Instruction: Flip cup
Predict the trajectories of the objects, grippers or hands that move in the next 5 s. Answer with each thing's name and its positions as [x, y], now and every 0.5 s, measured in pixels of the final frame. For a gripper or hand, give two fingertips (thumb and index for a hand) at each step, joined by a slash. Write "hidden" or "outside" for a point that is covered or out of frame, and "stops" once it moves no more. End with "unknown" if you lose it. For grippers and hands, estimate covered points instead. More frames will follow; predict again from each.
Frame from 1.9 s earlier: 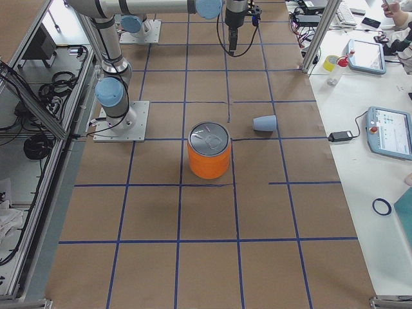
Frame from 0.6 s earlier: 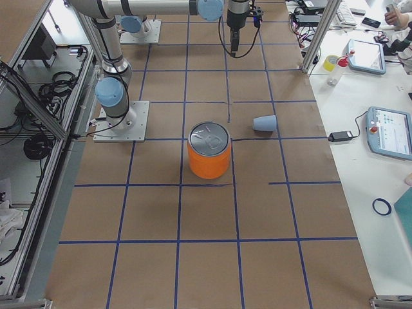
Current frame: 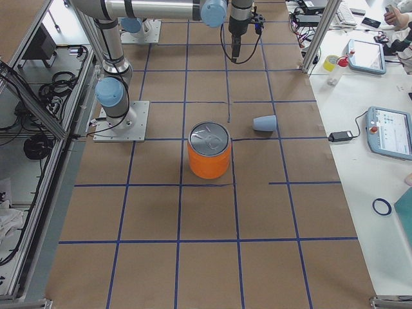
light blue cup: [265, 124] [265, 124] [265, 124] [265, 124] [265, 124] [265, 124] [265, 124] [262, 106] [259, 86] [257, 66] [253, 59]
hand on the left: [390, 12]/[385, 14] [389, 12]/[383, 14] [389, 13]/[382, 15] [388, 12]/[382, 14] [388, 12]/[381, 14] [389, 11]/[381, 15] [389, 11]/[380, 15] [390, 10]/[383, 12] [392, 9]/[387, 8] [394, 9]/[390, 4] [394, 9]/[390, 4]
robot's right gripper: [234, 50]/[234, 63] [248, 69]/[248, 81] [263, 92]/[262, 105] [269, 104]/[267, 117] [270, 110]/[268, 123] [271, 117]/[269, 130] [269, 119]/[267, 132] [268, 116]/[267, 128] [269, 90]/[270, 101] [257, 63]/[265, 71] [248, 53]/[259, 56]

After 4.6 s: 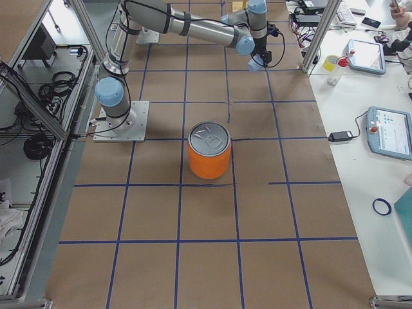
light blue cup: [256, 63] [252, 58] [248, 54] [243, 54] [237, 56] stops
hand on the left: [394, 8]/[391, 4] [394, 9]/[390, 4] [393, 9]/[390, 4] [393, 9]/[389, 5] [393, 9]/[389, 5] [394, 9]/[390, 4] [394, 9]/[391, 4] [394, 9]/[391, 4] [394, 9]/[391, 4] [389, 9]/[385, 4] [381, 9]/[377, 4]
robot's right gripper: [256, 61]/[265, 68] [246, 52]/[257, 54] [242, 54]/[254, 51] [237, 53]/[248, 50] [231, 57]/[242, 54] [229, 58]/[241, 55] [227, 50]/[242, 47] [236, 51]/[251, 53] [242, 58]/[253, 67] [240, 56]/[245, 68] [238, 51]/[240, 64]

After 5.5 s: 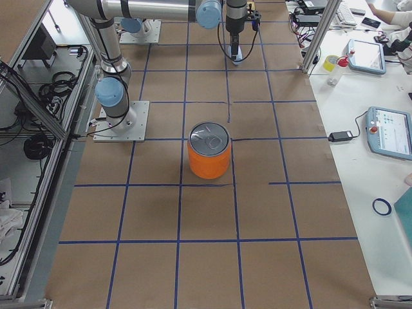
light blue cup: [235, 55] [235, 55] [235, 55] [235, 55] [235, 55] [235, 55] [236, 53] [239, 48] [242, 41] [245, 33] [248, 25]
hand on the left: [373, 10]/[368, 4] [375, 13]/[370, 8] [377, 16]/[372, 11] [378, 19]/[375, 15] [380, 23]/[377, 20] [383, 27]/[379, 24] stops
robot's left gripper: outside outside [230, 17]/[231, 20] [233, 31]/[233, 33] [235, 40]/[237, 39] [235, 48]/[238, 45] [236, 51]/[239, 48] [239, 49]/[239, 48] [246, 36]/[246, 36] [250, 22]/[250, 22] [247, 25]/[247, 25]
robot's right gripper: [233, 46]/[234, 59] [226, 45]/[226, 58] [226, 47]/[225, 59] [224, 52]/[223, 64] [220, 54]/[218, 66] [217, 55]/[214, 67] [217, 55]/[213, 66] [217, 55]/[211, 66] [217, 54]/[212, 65] [217, 47]/[213, 60] [220, 52]/[217, 64]

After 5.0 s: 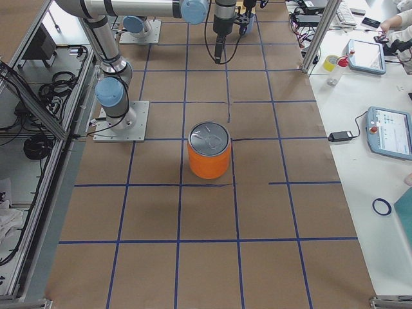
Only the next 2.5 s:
robot's left gripper: [247, 25]/[247, 25] [246, 21]/[245, 27] [247, 5]/[245, 15] outside outside outside

